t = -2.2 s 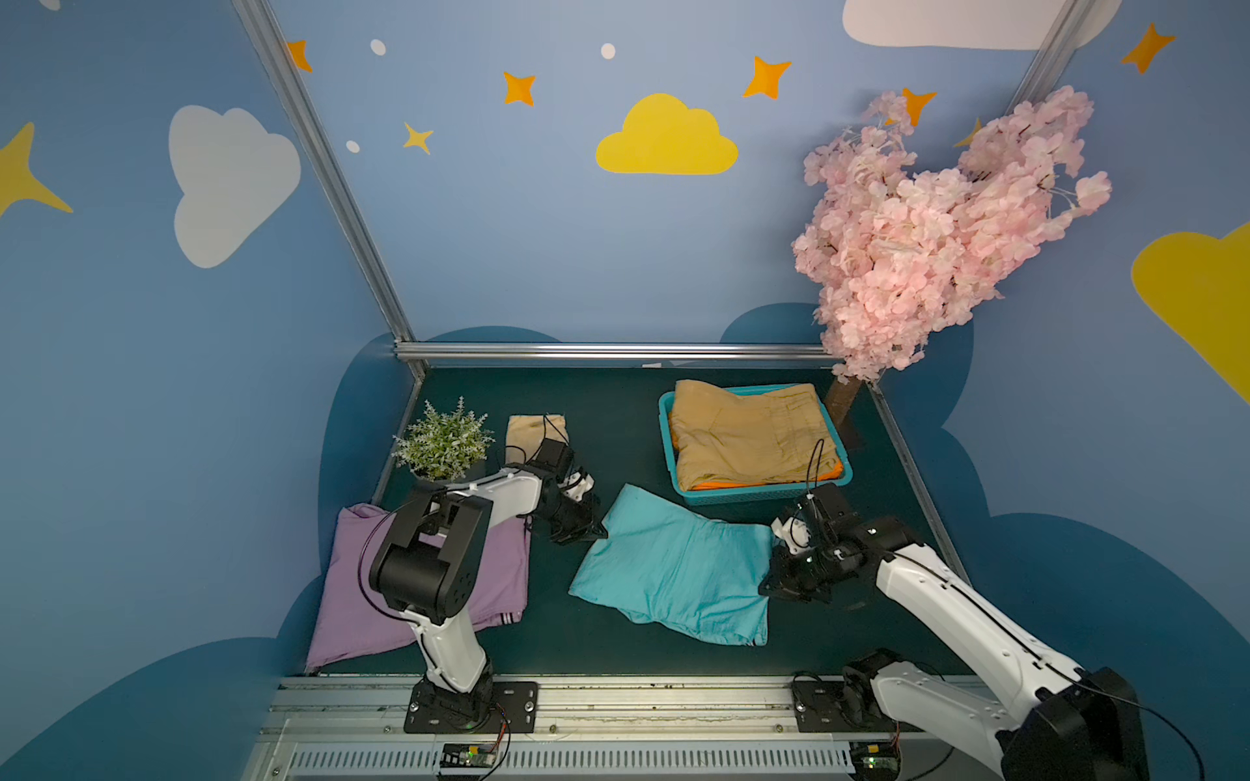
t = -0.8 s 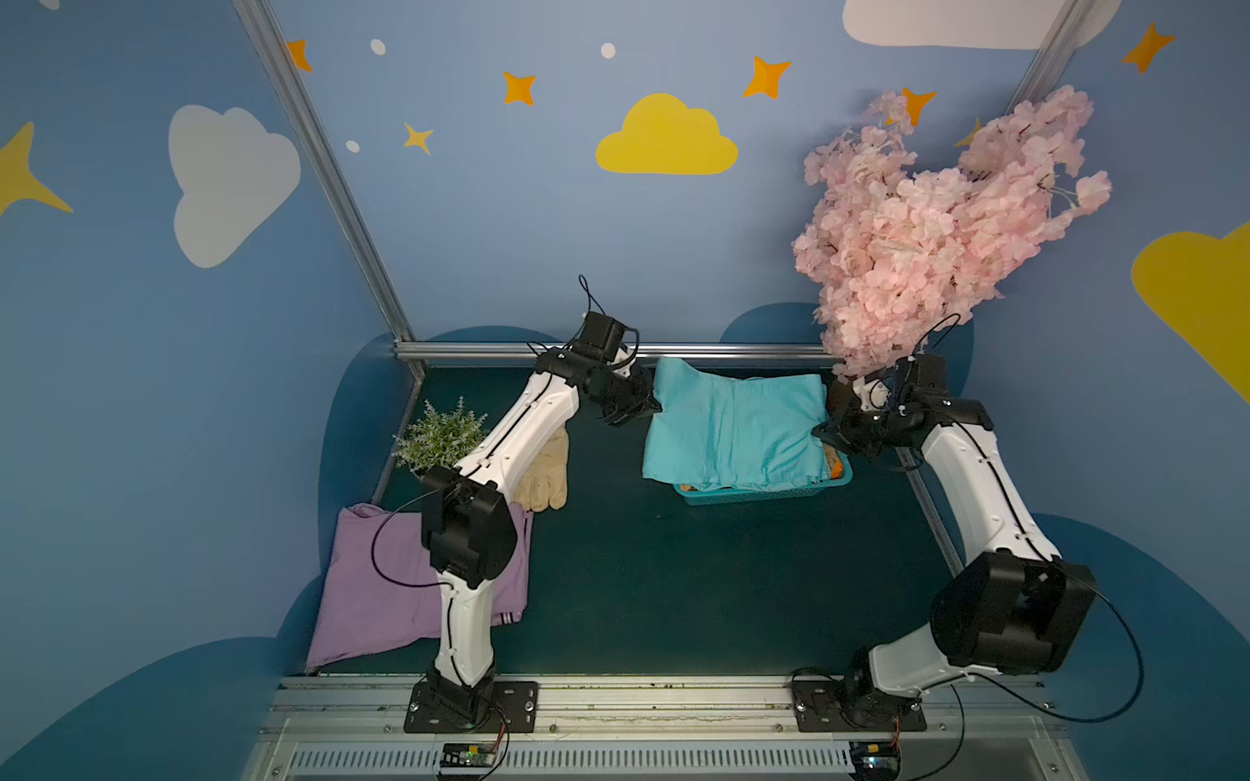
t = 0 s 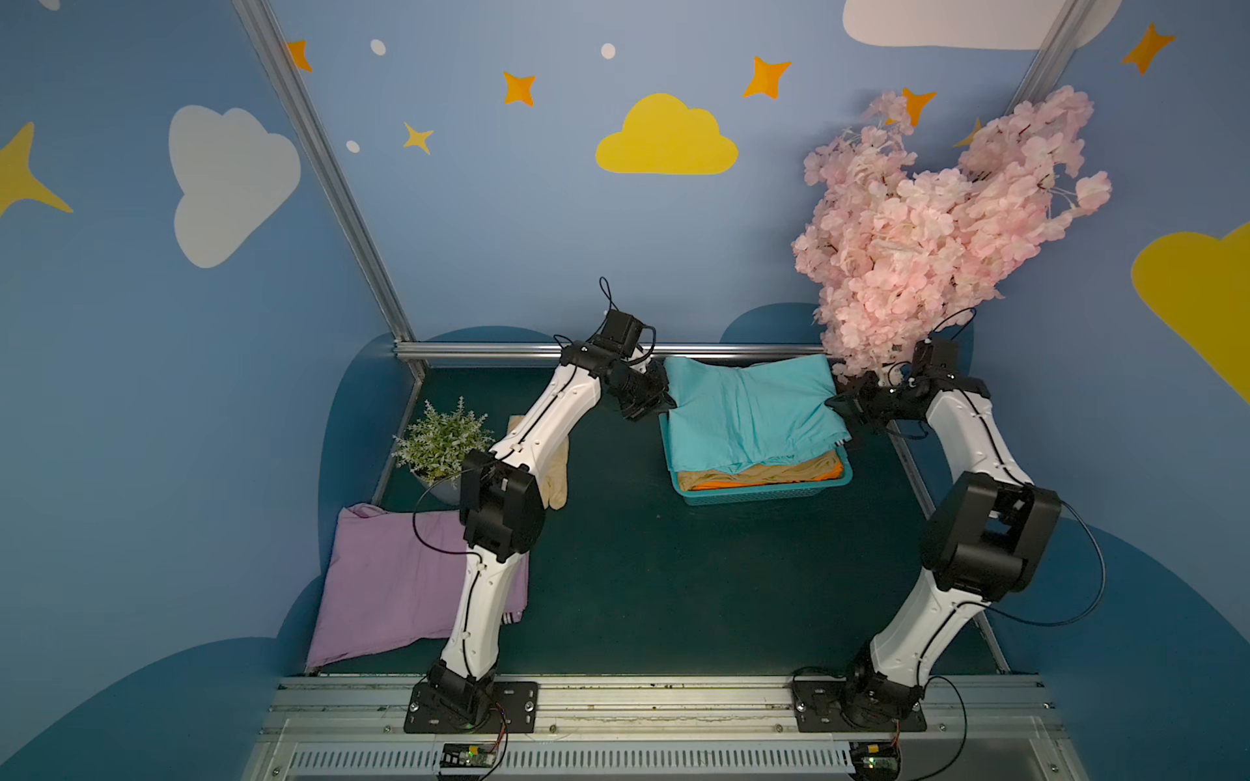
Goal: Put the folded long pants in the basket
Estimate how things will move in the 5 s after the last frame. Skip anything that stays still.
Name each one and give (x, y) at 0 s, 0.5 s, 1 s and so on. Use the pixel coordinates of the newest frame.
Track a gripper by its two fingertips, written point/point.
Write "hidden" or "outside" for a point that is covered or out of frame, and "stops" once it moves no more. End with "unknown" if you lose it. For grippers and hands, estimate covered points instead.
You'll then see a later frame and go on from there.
folded purple pants: (420, 578) (420, 578) (420, 578) (420, 578) (420, 578) (420, 578) (467, 576) (563, 578) (619, 582) stops
left gripper: (676, 404)/(674, 410) (674, 410)/(672, 416) (629, 454)/(615, 465) (580, 502)/(553, 517) (536, 552)/(521, 563) (524, 562)/(517, 569) (555, 562)/(549, 568) (626, 556)/(620, 562) (616, 551)/(602, 565) (567, 567)/(545, 587) (557, 578)/(533, 597)
right gripper: (824, 400)/(828, 406) (820, 409)/(826, 415) (803, 416)/(814, 430) (785, 422)/(801, 444) (736, 488)/(752, 506) (732, 510)/(748, 531) (739, 523)/(755, 544) (746, 536)/(762, 556) (730, 551)/(750, 570) (702, 554)/(726, 569) (697, 559)/(711, 568)

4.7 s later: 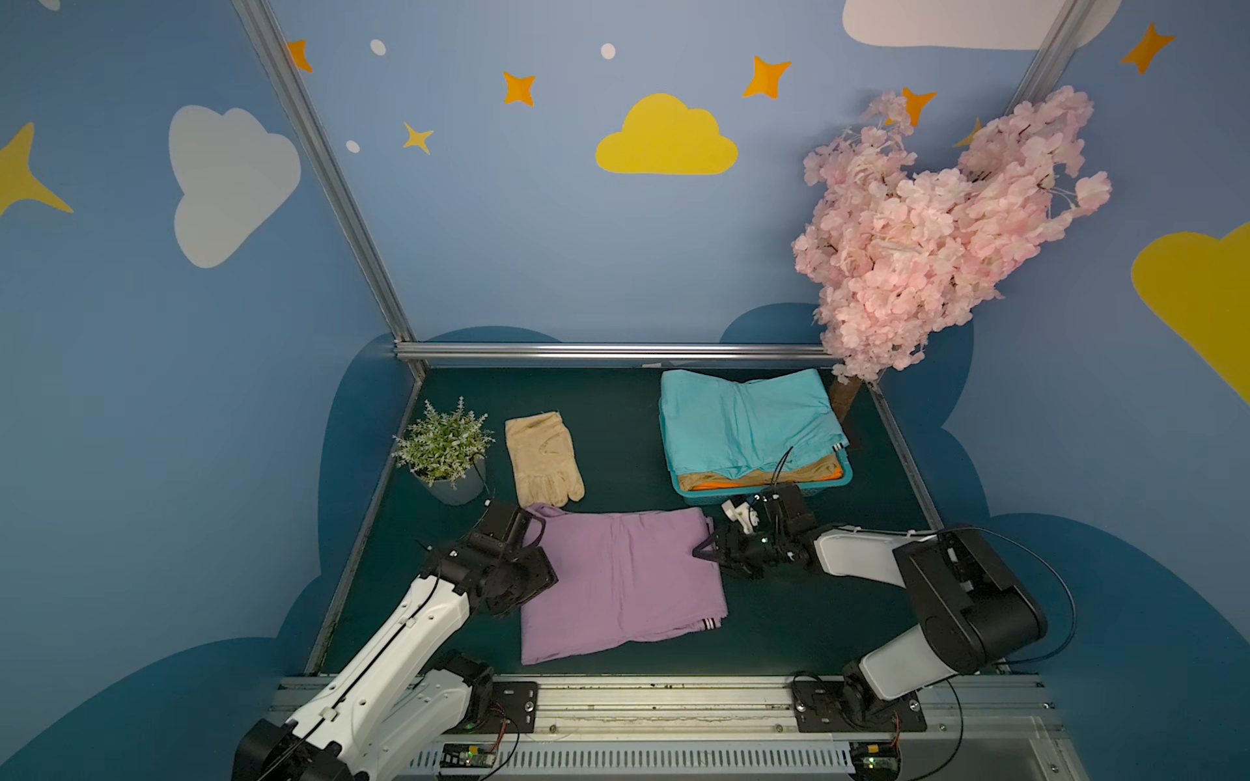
folded purple pants: (619, 582) (623, 582) (660, 576) (660, 578) (659, 562) (656, 527) (728, 413) (766, 400) (758, 416) stops
left gripper: (557, 578)/(533, 597) (557, 578)/(533, 597) (576, 575)/(559, 592) (588, 564)/(576, 578) (575, 553)/(572, 559) (560, 517)/(559, 523) (652, 399)/(650, 405) (691, 392)/(689, 398) (682, 410)/(680, 416) (686, 416)/(671, 426) (682, 408)/(663, 421)
right gripper: (691, 551)/(717, 564) (701, 564)/(707, 570) (741, 565)/(745, 571) (742, 568)/(746, 574) (742, 546)/(745, 552) (746, 500)/(748, 506) (803, 399)/(806, 404) (836, 381)/(840, 387) (824, 396)/(828, 400) (826, 396)/(842, 410) (842, 387)/(856, 410)

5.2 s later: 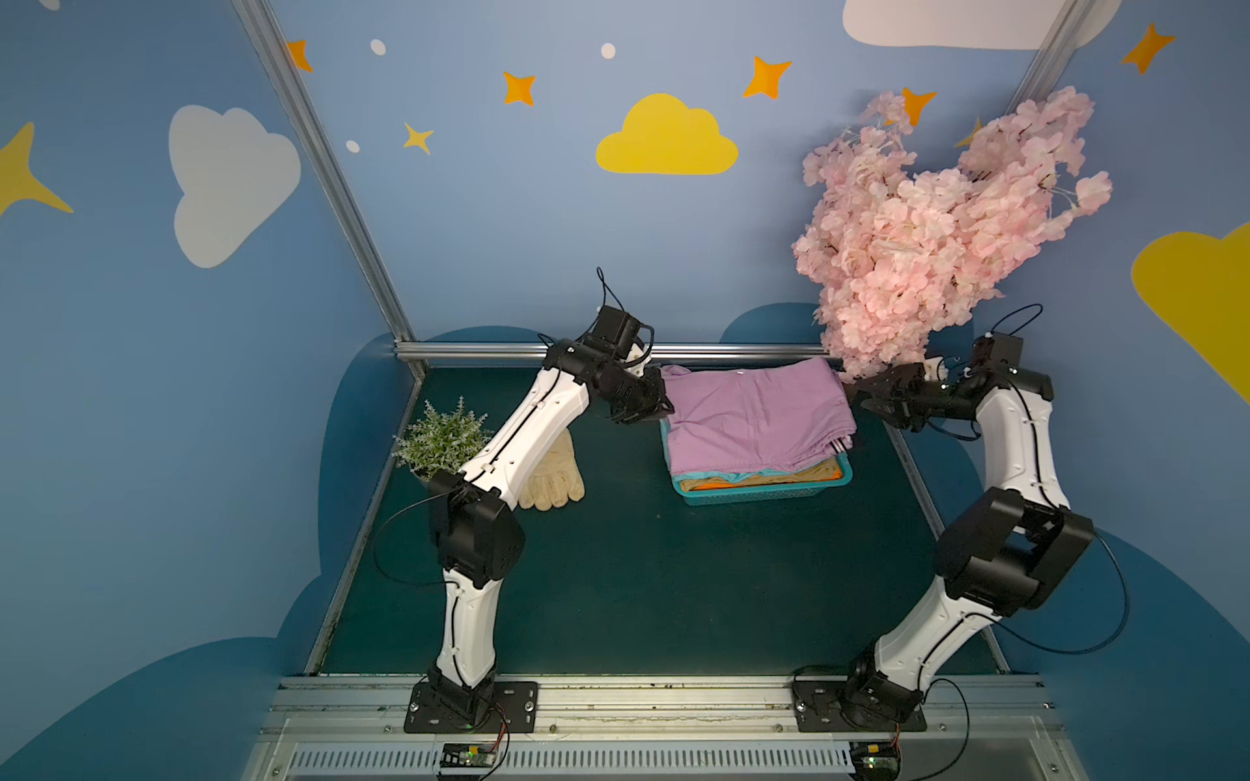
left gripper: (674, 406)/(656, 418) (699, 428)/(691, 433) (691, 436)/(685, 442) (696, 409)/(692, 414) (689, 410)/(684, 415) (686, 407)/(681, 413) (687, 399)/(683, 405) (656, 409)/(650, 422) (586, 472)/(579, 488) (546, 501)/(541, 518) (535, 488)/(533, 511)
right gripper: (853, 385)/(861, 406) (820, 402)/(826, 410) (822, 431)/(826, 438) (822, 405)/(826, 411) (817, 395)/(821, 401) (816, 389)/(820, 395) (818, 383)/(821, 389) (848, 405)/(855, 420) (855, 470)/(852, 491) (828, 498)/(819, 520) (803, 494)/(798, 515)

